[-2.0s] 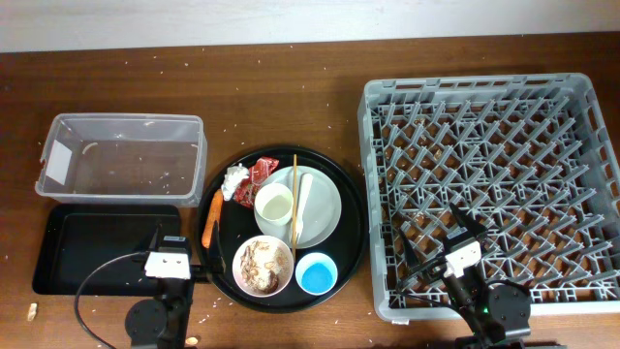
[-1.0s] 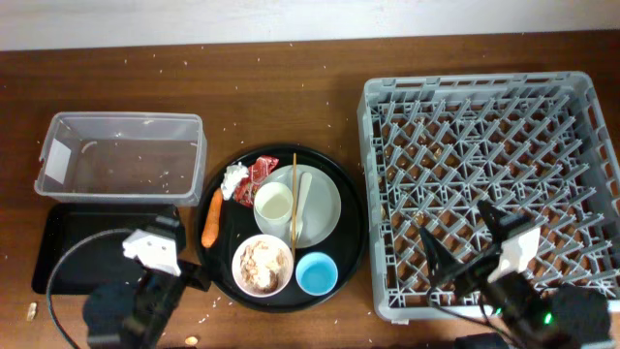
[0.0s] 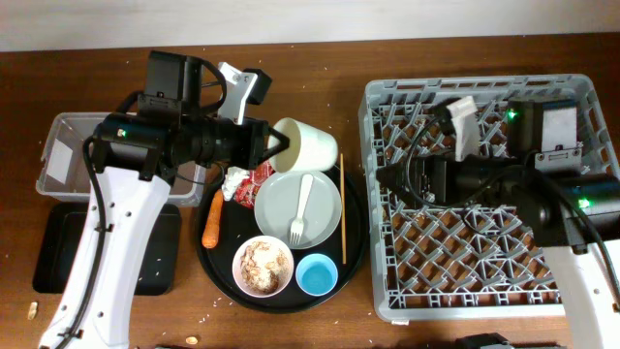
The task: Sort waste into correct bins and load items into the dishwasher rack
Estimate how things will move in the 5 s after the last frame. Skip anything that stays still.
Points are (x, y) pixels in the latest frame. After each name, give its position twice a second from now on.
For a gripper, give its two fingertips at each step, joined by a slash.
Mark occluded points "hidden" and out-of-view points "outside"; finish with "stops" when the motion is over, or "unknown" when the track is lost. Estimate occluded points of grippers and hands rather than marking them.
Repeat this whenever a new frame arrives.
white cup: (304, 146) (363, 162) (518, 166) (546, 248) (546, 248) (546, 248) hidden hidden (546, 248) stops
blue cup: (316, 273) (316, 273) (316, 273) (316, 273) (316, 273) (303, 127) (308, 131) (369, 129) (509, 141) (604, 223) (599, 230)
robot's left gripper: (287, 142)/(287, 142) (322, 156)/(322, 156) (307, 131)/(312, 158) (294, 142)/(313, 162) (297, 258)/(316, 270) (288, 125)/(288, 125) (299, 130)/(299, 130) (307, 135)/(307, 135) (295, 126)/(294, 129) (292, 133)/(297, 132) (212, 158)/(252, 156)
robot's right gripper: (376, 174)/(406, 162) (332, 204)/(337, 162) (552, 179)/(571, 200) (540, 200)/(574, 235) (439, 177)/(481, 182) (367, 165)/(396, 152) (321, 149)/(346, 121) (306, 164)/(314, 129) (562, 175)/(588, 200) (606, 205)/outside (361, 184)/(396, 175)

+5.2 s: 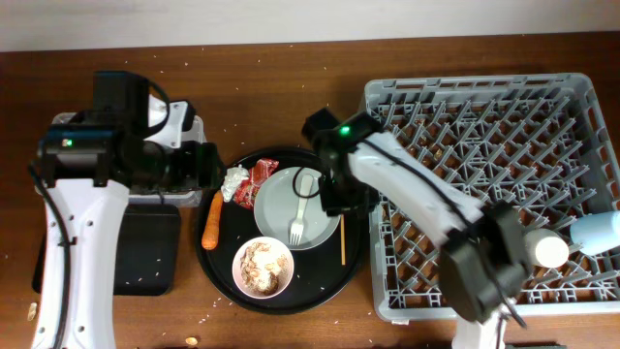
wooden chopstick: (342, 208) (351, 202) (371, 188) (387, 176) stops
white plastic fork: (301, 208) (300, 208) (300, 208) (301, 208) (302, 208) (309, 196) (313, 188) (319, 181) (337, 179) (364, 183) (380, 186)
grey plate: (297, 207) (297, 207) (296, 207) (295, 207) (295, 207) (296, 206) (296, 206) (299, 206) (300, 207) (298, 207) (360, 183)
robot's left gripper: (183, 176)/(226, 171) (173, 178)/(217, 171) (169, 178)/(221, 170) (169, 178)/(221, 170) (169, 178)/(221, 170) (169, 178)/(221, 170) (169, 178)/(221, 170) (169, 178)/(221, 170) (172, 178)/(223, 170) (141, 194)/(198, 180) (132, 198)/(189, 181)
robot's right gripper: (336, 213)/(355, 211) (353, 234)/(353, 234) (375, 205)/(398, 201) (284, 229)/(308, 228) (295, 208)/(313, 206) (304, 228)/(311, 226) (301, 201)/(325, 189) (315, 204)/(316, 204) (379, 179)/(398, 178) (329, 208)/(347, 207) (345, 199)/(346, 199)

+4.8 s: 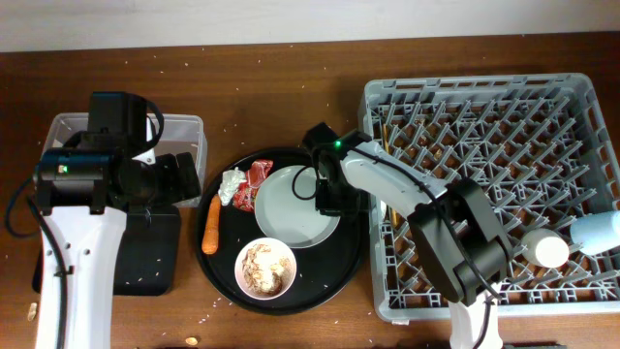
grey plate: (297, 207) (453, 148) (519, 145) (533, 155) (541, 148) (529, 123) (484, 148) (482, 152) (480, 155) stops
robot's left gripper: (132, 198)/(189, 182) (132, 198)/(189, 181) (132, 198)/(189, 181) (132, 198)/(189, 181) (132, 198)/(189, 181) (132, 198)/(189, 181) (132, 198)/(189, 181) (159, 186)/(209, 166) (221, 187)/(251, 186) (131, 148)/(161, 138) (219, 161)/(249, 163)
robot's right gripper: (334, 214)/(341, 214) (506, 121)/(506, 121) (566, 133)/(567, 133) (585, 160)/(599, 174) (572, 193)/(577, 200) (559, 121)/(559, 121) (523, 126)/(546, 122) (444, 144)/(498, 152) stops

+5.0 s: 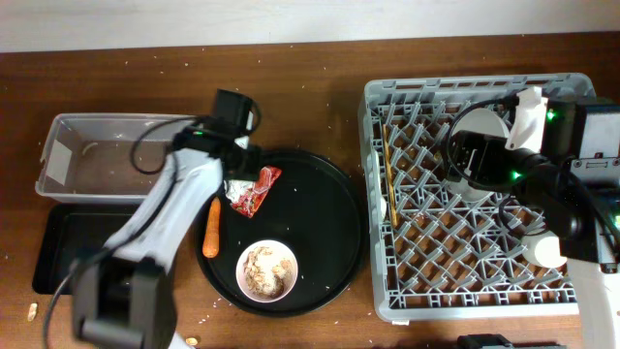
crumpled white napkin: (237, 187) (168, 165) (157, 172) (156, 171) (154, 171) (155, 171) (155, 171) (155, 171) (155, 171) (155, 169) (153, 164)
red wrapper: (256, 191) (255, 187) (255, 188) (202, 181) (150, 174) (128, 172) (128, 172) (128, 172) (128, 172) (127, 170) (126, 165)
carrot: (212, 228) (212, 228) (212, 228) (211, 229) (209, 230) (213, 231) (156, 252) (99, 273) stops
pink bowl: (266, 270) (266, 270) (266, 270) (266, 270) (265, 270) (263, 270) (263, 270) (263, 270) (243, 241) (204, 222) (126, 223)
rice and food scraps: (266, 271) (266, 271) (266, 271) (266, 271) (265, 271) (263, 271) (263, 271) (263, 271) hidden hidden (137, 258)
robot's left gripper: (219, 161)/(249, 163) (159, 147)/(179, 144) (243, 187)/(269, 192) (249, 162)/(249, 162) (204, 163)/(214, 162) (204, 249)/(219, 246) (128, 248)/(140, 237) (268, 231)/(291, 235) (286, 272)/(291, 274) (205, 201)/(205, 201) (127, 212)/(127, 212)

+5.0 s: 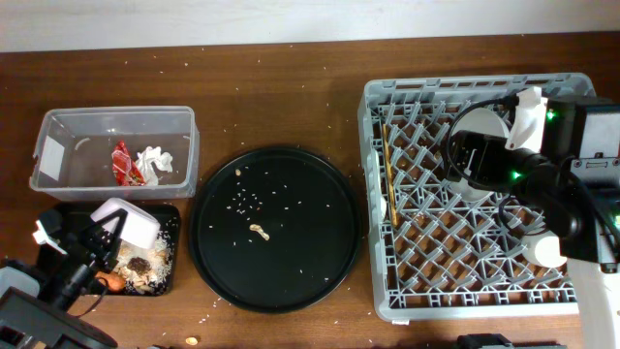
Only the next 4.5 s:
pink bowl: (126, 223) (178, 173) (418, 144) (413, 164) stops
robot's left gripper: (127, 212)/(127, 212) (192, 181)/(192, 181) (431, 141)/(432, 142) (374, 128)/(385, 121) (80, 154)/(148, 143) (75, 161)/(144, 151) (76, 161)/(144, 151) (133, 200)/(198, 205) (167, 219)/(221, 224) (167, 219)/(221, 224)
robot's right gripper: (442, 146)/(496, 155) (442, 146)/(496, 155) (442, 147)/(495, 155) (442, 147)/(495, 155) (442, 147)/(495, 155) (429, 210)/(481, 199) (420, 217)/(469, 206) stops

